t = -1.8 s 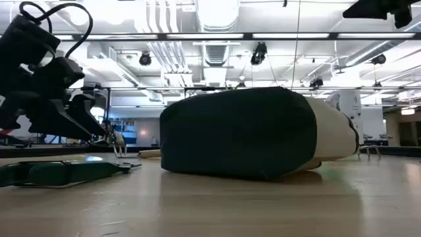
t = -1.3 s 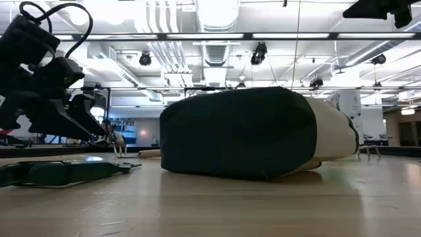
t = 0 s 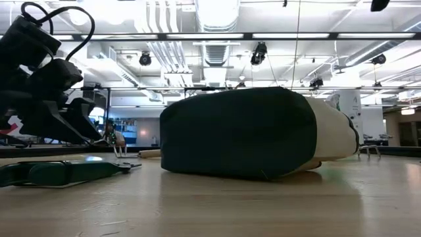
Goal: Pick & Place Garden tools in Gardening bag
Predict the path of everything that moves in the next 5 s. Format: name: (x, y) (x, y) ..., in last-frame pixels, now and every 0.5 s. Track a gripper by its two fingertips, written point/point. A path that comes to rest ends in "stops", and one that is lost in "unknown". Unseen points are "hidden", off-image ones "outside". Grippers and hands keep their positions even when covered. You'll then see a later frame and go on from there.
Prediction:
robot's right gripper: outside outside outside (286, 33)/(286, 33) (286, 24)/(286, 24) (278, 74)/(278, 74) (275, 101)/(276, 109) (280, 118)/(283, 137) (276, 104)/(277, 126) (267, 103)/(268, 114) (263, 99)/(263, 99)

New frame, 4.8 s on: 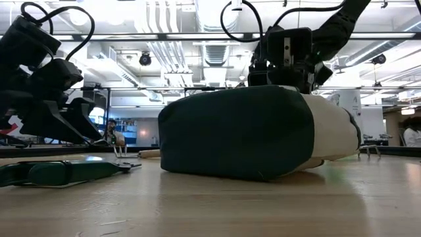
beige and green gardening bag: (257, 132) (260, 124) (263, 115) (263, 107) (262, 102) (262, 98) (261, 97) (254, 96) stops
robot's right gripper: (266, 110)/(266, 110) (260, 83)/(260, 83) (249, 57)/(249, 57) (251, 60)/(251, 60) (245, 39)/(245, 39) (246, 33)/(246, 33) (243, 28)/(242, 32) (240, 13)/(235, 35) outside/(236, 16) outside outside

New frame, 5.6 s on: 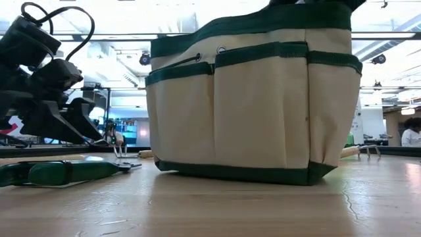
beige and green gardening bag: (255, 95) (244, 98) (234, 100) (223, 102) stops
robot's right gripper: (312, 40)/(312, 40) (296, 65)/(296, 65) (263, 55)/(263, 55) (248, 45)/(248, 45) (237, 47)/(237, 47) (241, 55)/(241, 55) (211, 41)/(211, 41) (212, 62)/(212, 62) (244, 54)/(244, 54) (292, 27)/(292, 27) (315, 58)/(315, 58)

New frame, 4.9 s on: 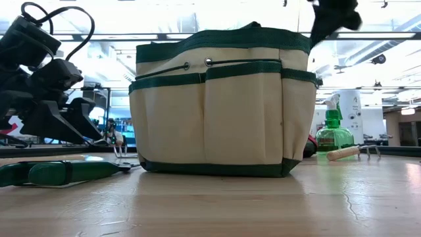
green spray bottle: (335, 128) (335, 128) (335, 128) (335, 128) (335, 128) (335, 128) (335, 128) (335, 128) (335, 128) (333, 120) (329, 109)
robot's left gripper: (99, 139)/(83, 142) (99, 139)/(83, 142) (101, 137)/(86, 141) (117, 111)/(114, 115) stops
robot's right gripper: (310, 49)/(310, 49) (326, 80)/(326, 80) (325, 67)/(325, 67) (325, 73)/(334, 74) (320, 88)/(341, 89) (319, 98)/(338, 99) (324, 101)/(343, 101) (327, 104)/(343, 104) (330, 108)/(338, 107) (330, 105)/(332, 105) (329, 96)/(332, 96)

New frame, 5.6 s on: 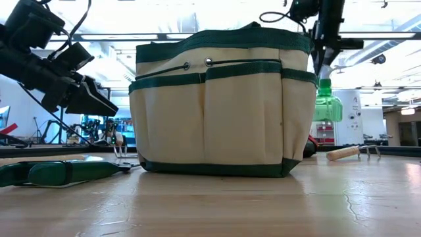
green spray bottle: (324, 96) (307, 80) (289, 65) (271, 47) (251, 25) (233, 8) (219, 1) (205, 0) (201, 0) (204, 2) (207, 6)
robot's right gripper: (317, 75)/(319, 75) (307, 63)/(308, 63) (291, 55)/(292, 56) (273, 16)/(274, 18) outside outside outside outside outside outside outside

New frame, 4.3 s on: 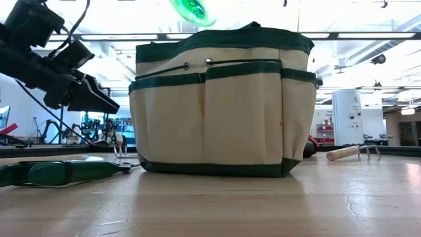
green spray bottle: (203, 0) (205, 5) (206, 8) (199, 15) (199, 24) (202, 33) (204, 38) (206, 49) (201, 61) (200, 67) (198, 67)
robot's left gripper: (118, 107)/(117, 111) (118, 108)/(116, 111) (118, 108)/(116, 111) (118, 108)/(116, 111) (118, 108)/(116, 111) (118, 108)/(116, 111) (118, 108)/(116, 111) (118, 108)/(116, 111) (118, 109)/(116, 112) (118, 109)/(116, 113) (117, 109)/(106, 109)
robot's right gripper: outside outside outside outside outside outside outside (211, 3)/(212, 6) (196, 10)/(197, 13) (192, 20)/(193, 23) (191, 21)/(193, 24)

